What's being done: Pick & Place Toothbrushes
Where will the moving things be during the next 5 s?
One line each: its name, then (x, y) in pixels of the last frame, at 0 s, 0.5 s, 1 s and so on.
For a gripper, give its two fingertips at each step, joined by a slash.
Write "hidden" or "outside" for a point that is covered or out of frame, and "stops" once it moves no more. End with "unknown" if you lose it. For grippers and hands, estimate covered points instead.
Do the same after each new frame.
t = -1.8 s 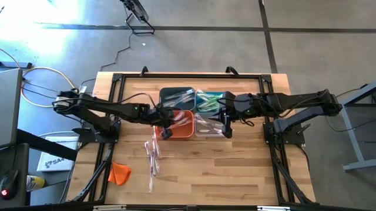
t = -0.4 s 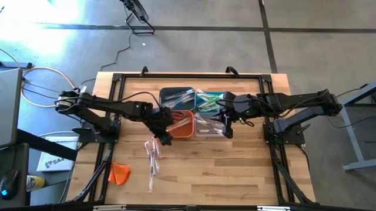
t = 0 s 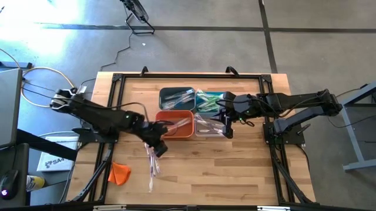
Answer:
wrapped purple toothbrush: (152, 172) (152, 172) (152, 172) (152, 172) (152, 172) (152, 172) (153, 170) (152, 165) (151, 147) (161, 125) (171, 107)
robot's left gripper: (165, 150)/(167, 151) (159, 160)/(159, 161) (151, 172)/(152, 173) (144, 182)/(145, 182) (143, 181)/(149, 181) (149, 181)/(155, 181) (150, 180)/(154, 180) (151, 179)/(151, 179) (149, 159)/(149, 159) (159, 132)/(159, 133) (175, 118)/(175, 118)
robot's right gripper: (210, 118)/(210, 118) (210, 118)/(210, 118) (208, 117)/(208, 117) (209, 114)/(209, 114) (210, 108)/(210, 108) (210, 105)/(210, 105) (210, 104)/(210, 104) (210, 104)/(210, 104) (212, 103)/(212, 103) (210, 106)/(210, 106) (206, 109)/(206, 109)

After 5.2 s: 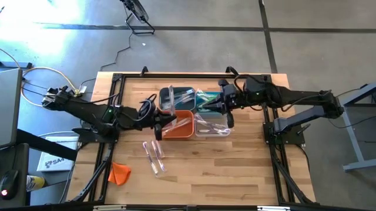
wrapped purple toothbrush: (172, 105) (180, 110) (185, 114) (186, 115) (186, 115) (187, 116) (187, 117) (196, 119) (207, 123) stops
robot's left gripper: (176, 116)/(176, 116) (182, 120)/(183, 121) (187, 124)/(188, 124) (189, 125)/(189, 125) (188, 125)/(189, 126) (187, 121)/(190, 128) (187, 121)/(189, 127) (176, 122)/(179, 129) (173, 121)/(176, 128) stops
robot's right gripper: (203, 107)/(203, 107) (191, 112)/(191, 106) (185, 121)/(183, 113) (183, 117)/(182, 114) (183, 116)/(183, 115) (183, 117)/(183, 115) (183, 117)/(183, 116) (194, 110)/(194, 108) (209, 111)/(209, 109) (209, 117)/(209, 116) (208, 120)/(210, 114)

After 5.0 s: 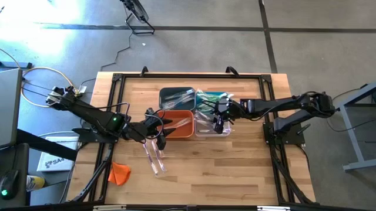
robot's left gripper: (173, 121)/(176, 128) (175, 128)/(178, 135) (175, 129)/(178, 135) (174, 137)/(177, 141) (154, 155)/(157, 155) (146, 154)/(150, 154) (145, 152)/(149, 152) (143, 152)/(150, 150) (141, 149)/(148, 147) stops
robot's right gripper: (208, 120)/(210, 114) (204, 120)/(203, 114) (209, 107)/(209, 103) (216, 104)/(216, 103) (216, 104)/(216, 104) (216, 105)/(216, 105) (216, 106)/(216, 105) (216, 106)/(216, 105) (216, 104)/(216, 104) (213, 106)/(213, 105) (211, 106)/(211, 106)

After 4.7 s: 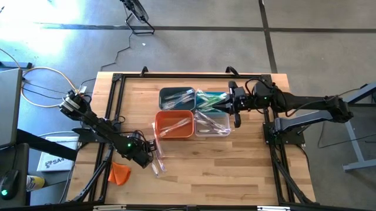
wrapped purple toothbrush: (150, 159) (149, 159) (147, 160) (147, 160) (147, 158) (158, 154) (169, 141) (180, 126) (184, 122) stops
robot's left gripper: (143, 149)/(149, 147) (144, 149)/(147, 148) (145, 149)/(146, 148) (146, 148)/(147, 148) (146, 145)/(147, 145) (161, 140)/(161, 140) (168, 115)/(169, 116) (182, 109)/(182, 110) (185, 108)/(186, 109) stops
robot's right gripper: (212, 106)/(212, 106) (211, 106)/(211, 106) (211, 106)/(211, 106) (211, 106)/(211, 106) (216, 105)/(216, 105) (221, 105)/(221, 105) (219, 104)/(218, 104) (205, 109)/(205, 106) (195, 123)/(194, 114) (188, 128)/(186, 121) (186, 127)/(184, 120)

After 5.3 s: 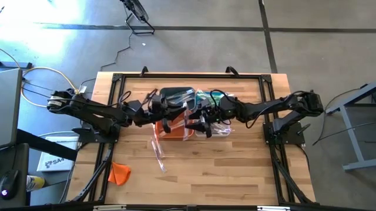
wrapped purple toothbrush: (186, 121) (189, 121) (189, 121) (190, 121) (197, 123) (203, 124) (210, 125) stops
robot's left gripper: (187, 107)/(187, 108) (189, 107)/(189, 108) (189, 107)/(189, 108) (189, 107)/(189, 110) (185, 108)/(186, 113) (181, 107)/(182, 113) stops
robot's right gripper: (185, 126)/(184, 119) (185, 125)/(184, 120) (185, 122)/(185, 122) (185, 122)/(185, 122) (191, 119)/(191, 119) (206, 118)/(206, 117) (209, 120)/(209, 120) (210, 124)/(210, 120) (208, 122)/(208, 116) (207, 115)/(207, 110) (207, 114)/(207, 110)

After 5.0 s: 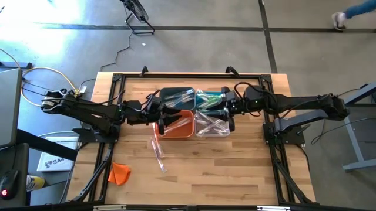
wrapped purple toothbrush: (158, 155) (158, 155) (158, 155) (158, 155) (158, 155) (158, 155) (158, 155) (158, 156) (157, 156) (155, 157) (148, 155)
robot's left gripper: (181, 111)/(182, 115) (179, 129)/(179, 134) (173, 137)/(174, 141) (173, 145)/(175, 146) (174, 158)/(175, 158) (161, 169)/(162, 169) (157, 167)/(161, 166) (158, 162)/(164, 161) (159, 163)/(164, 161) (152, 167)/(153, 167) (149, 156)/(149, 156)
robot's right gripper: (207, 114)/(207, 110) (207, 114)/(207, 110) (207, 114)/(207, 110) (207, 114)/(207, 110) (209, 110)/(209, 106) (211, 105)/(211, 100) stops

